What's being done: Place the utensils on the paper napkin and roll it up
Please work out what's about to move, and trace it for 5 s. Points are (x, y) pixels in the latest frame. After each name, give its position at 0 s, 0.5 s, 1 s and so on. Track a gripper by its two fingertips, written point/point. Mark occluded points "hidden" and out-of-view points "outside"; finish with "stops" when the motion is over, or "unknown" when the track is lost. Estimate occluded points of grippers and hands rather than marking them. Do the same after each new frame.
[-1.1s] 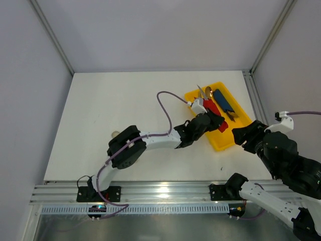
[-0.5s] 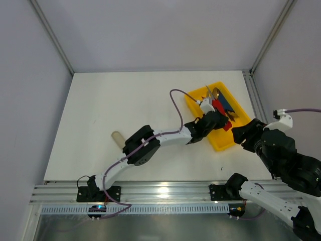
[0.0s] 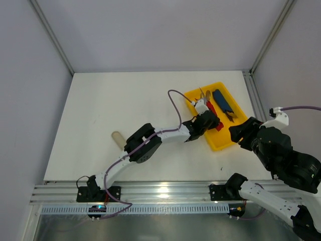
red napkin utensil roll: (212, 111) (203, 114) (200, 119) (204, 118) (205, 117) (206, 117) stops
yellow plastic tray: (218, 116) (211, 120) (208, 123) stops
blue napkin utensil roll: (223, 104) (220, 108) (216, 112) stops
robot's left gripper: (217, 120)/(218, 120) (207, 123)/(208, 123) (203, 130)/(204, 130) (211, 128)/(212, 128) (210, 128)/(211, 127) (211, 129)/(212, 128) (212, 128)/(213, 127) stops
robot's right gripper: (230, 127)/(240, 131) (227, 126)/(238, 130) (227, 126)/(237, 130) (227, 126)/(237, 130) (226, 126)/(236, 130) stops

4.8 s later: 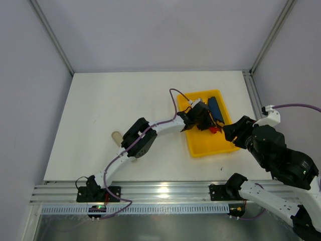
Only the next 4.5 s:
red napkin utensil roll: (207, 117) (208, 117) (208, 117) (208, 118) (207, 118) (206, 119) (205, 120) (204, 121) (201, 121) (201, 119)
robot's left gripper: (211, 128)/(215, 127) (211, 128)/(215, 127) (211, 128)/(215, 126) (210, 129)/(215, 126) (209, 129)/(214, 127) (206, 130)/(212, 127) (202, 131)/(210, 128) (195, 133)/(204, 131) (195, 122)/(205, 121) (159, 124)/(170, 123)
robot's right gripper: (224, 126)/(234, 130) (224, 126)/(234, 130) (223, 126)/(234, 130) (223, 126)/(234, 130) (224, 126)/(234, 130) (223, 126)/(234, 129) (223, 126)/(233, 130) (221, 126)/(231, 130) (218, 126)/(229, 130) (199, 127)/(213, 128)

